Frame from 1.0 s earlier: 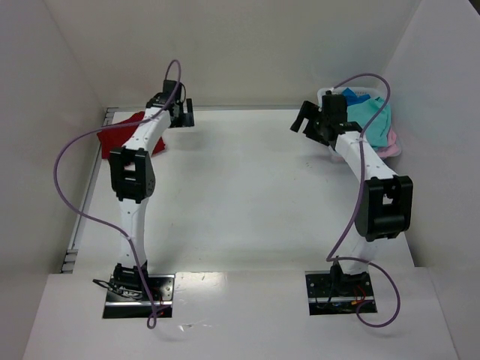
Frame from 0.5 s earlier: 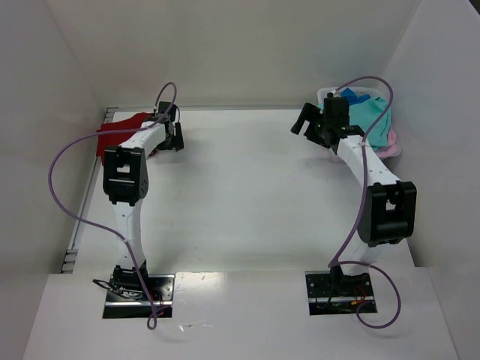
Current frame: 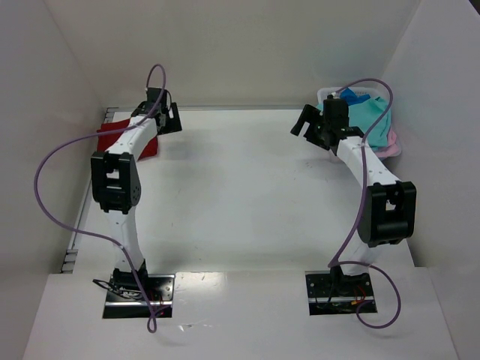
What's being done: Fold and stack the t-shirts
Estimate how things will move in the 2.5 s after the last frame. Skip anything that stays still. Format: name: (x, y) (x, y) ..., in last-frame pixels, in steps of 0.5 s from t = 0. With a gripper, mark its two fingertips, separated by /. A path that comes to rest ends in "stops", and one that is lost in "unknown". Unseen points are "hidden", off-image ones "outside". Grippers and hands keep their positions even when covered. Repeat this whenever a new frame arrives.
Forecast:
robot's left gripper: (153, 134)/(175, 130) (142, 147)/(159, 143) (147, 153)/(159, 150) (156, 147)/(158, 147) (156, 143)/(173, 138) (150, 114)/(172, 108)
robot's right gripper: (292, 131)/(313, 141) (293, 131)/(314, 141) (293, 130)/(314, 141) (294, 130)/(315, 140) (295, 129)/(316, 139) (299, 127)/(321, 136)

